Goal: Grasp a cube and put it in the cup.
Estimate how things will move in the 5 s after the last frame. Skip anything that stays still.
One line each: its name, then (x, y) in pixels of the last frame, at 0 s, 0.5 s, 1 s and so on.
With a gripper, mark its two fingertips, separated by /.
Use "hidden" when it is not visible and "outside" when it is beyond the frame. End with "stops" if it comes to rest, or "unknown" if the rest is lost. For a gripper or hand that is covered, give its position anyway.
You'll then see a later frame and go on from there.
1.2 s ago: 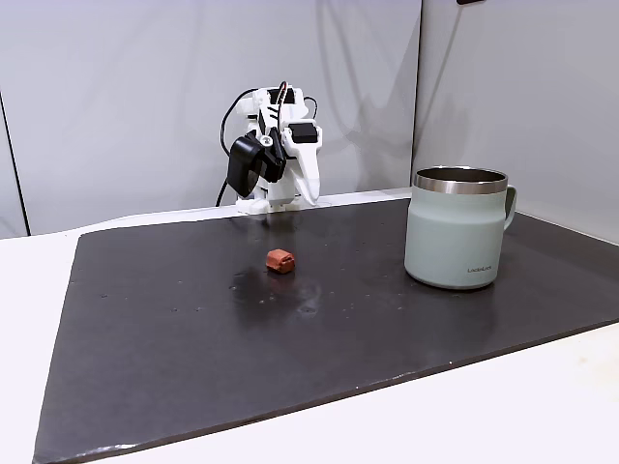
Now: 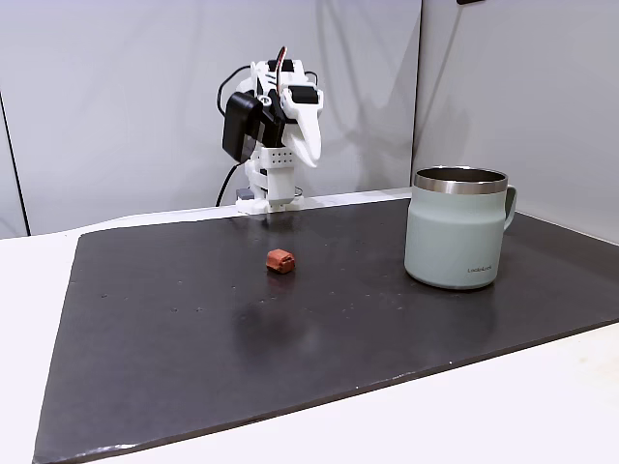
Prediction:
small red-orange cube: (280, 261) (280, 261) (280, 261) (280, 261) (280, 261) (280, 261) (280, 261) (280, 261) (281, 261) (283, 260) (286, 240)
white robot gripper: (316, 161)/(313, 166) (297, 142)/(295, 145) (289, 163)/(289, 164) (277, 183)/(280, 182) (267, 191)/(272, 189) (262, 203)/(275, 200) (255, 226)/(280, 219) (257, 257)/(281, 243) (266, 270)/(285, 255) (272, 266)/(285, 256) (276, 246)/(288, 236)

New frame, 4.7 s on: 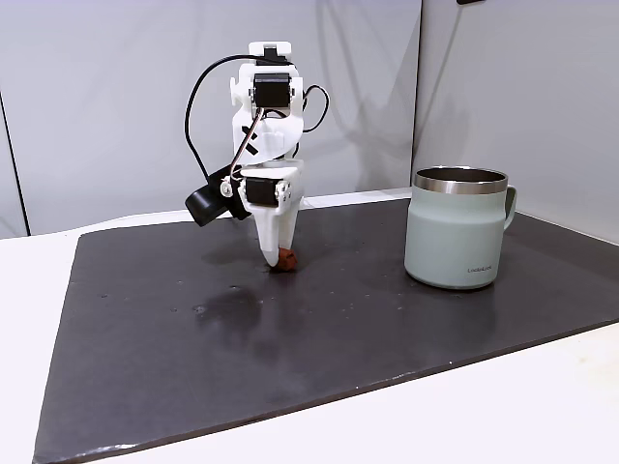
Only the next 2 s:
small red-orange cube: (282, 259) (288, 227) (303, 143) (360, 129) (418, 115)
white robot gripper: (272, 266)/(284, 255) (279, 233)/(290, 223) (295, 144)/(305, 140) (356, 128)/(358, 130) (418, 112)/(411, 120)

